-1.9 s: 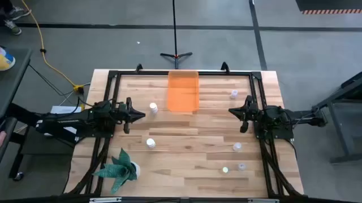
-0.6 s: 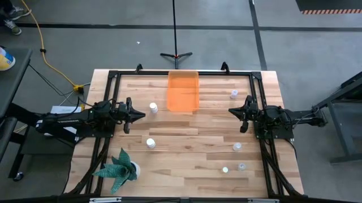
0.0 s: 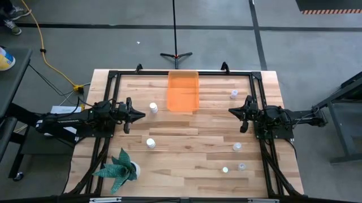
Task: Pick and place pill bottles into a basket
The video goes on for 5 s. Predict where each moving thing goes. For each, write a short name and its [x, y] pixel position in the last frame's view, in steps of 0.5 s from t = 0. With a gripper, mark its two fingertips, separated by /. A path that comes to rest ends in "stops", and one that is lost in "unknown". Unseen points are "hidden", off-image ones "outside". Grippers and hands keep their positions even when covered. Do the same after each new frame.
robot's left gripper: [145, 114]/[145, 116] [145, 114]/[145, 116] [145, 114]/[145, 116] [145, 114]/[145, 116] [145, 114]/[145, 116] [145, 114]/[145, 116] [145, 114]/[145, 116] [145, 113]/[145, 115] [145, 109]/[145, 111] [144, 105]/[144, 107] [144, 105]/[144, 107]
robot's right gripper: [228, 110]/[228, 110] [228, 110]/[228, 110] [228, 110]/[228, 110] [228, 110]/[228, 110] [228, 110]/[228, 110] [228, 110]/[228, 110] [228, 110]/[228, 110] [230, 107]/[230, 107] [235, 98]/[238, 93] [235, 91]/[241, 85] [222, 85]/[229, 79]

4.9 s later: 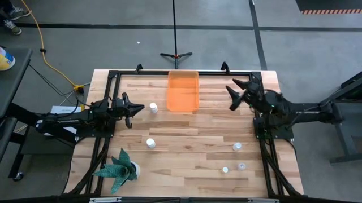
robot's right gripper: [225, 86]/[231, 80] [222, 79]/[230, 75] [229, 84]/[237, 81] [228, 88]/[235, 85] [230, 90]/[237, 87] [232, 90]/[239, 87] [232, 94]/[239, 90] [232, 94]/[239, 91] [233, 94]/[238, 91] [233, 94]/[237, 92] [228, 97]/[232, 95]

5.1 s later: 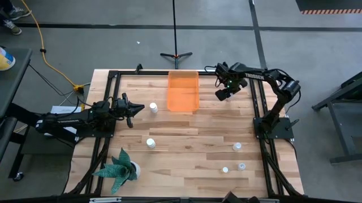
white pill bottle with purple label: [231, 92] [217, 90] [203, 88] [192, 87] hidden hidden hidden hidden hidden hidden [193, 105]
robot's right gripper: [226, 97]/[230, 95] [215, 102]/[218, 99] [195, 95]/[197, 92] [190, 86]/[192, 83] [188, 95]/[190, 92] [191, 102]/[193, 98] [191, 103]/[193, 99] [192, 104]/[193, 100] [192, 104]/[194, 99] [197, 111]/[200, 105] [208, 125]/[211, 119]

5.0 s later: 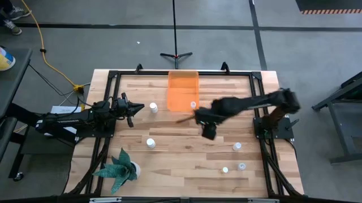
white pill bottle: [237, 147] [237, 147] hidden hidden hidden hidden hidden [192, 96] [189, 86] hidden hidden
robot's right gripper: [208, 125]/[211, 119] [232, 145]/[235, 139] [234, 148]/[236, 140] [236, 151]/[238, 142] [237, 151]/[239, 142] [237, 150]/[238, 144] [217, 137]/[218, 133] [192, 99]/[194, 94] [190, 91]/[192, 87] [192, 96]/[194, 93] [192, 99]/[194, 96]

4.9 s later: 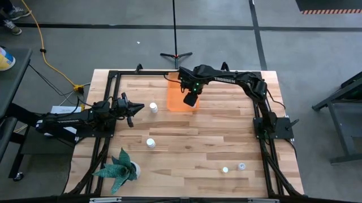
robot's right gripper: [192, 99]/[194, 95] [193, 100]/[195, 96] [192, 100]/[195, 94] [188, 100]/[191, 94] [194, 132]/[195, 125] [206, 163]/[205, 155] [190, 156]/[189, 149] [209, 162]/[209, 155] [221, 174]/[222, 166] stops

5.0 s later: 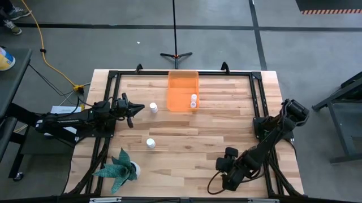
robot's right gripper: [221, 176]/[222, 166] [222, 175]/[223, 165] [224, 174]/[224, 166] [224, 173]/[224, 168] [205, 158]/[205, 153] [191, 120]/[190, 116] [181, 97]/[181, 93] [186, 104]/[186, 100] [189, 106]/[189, 102] stops

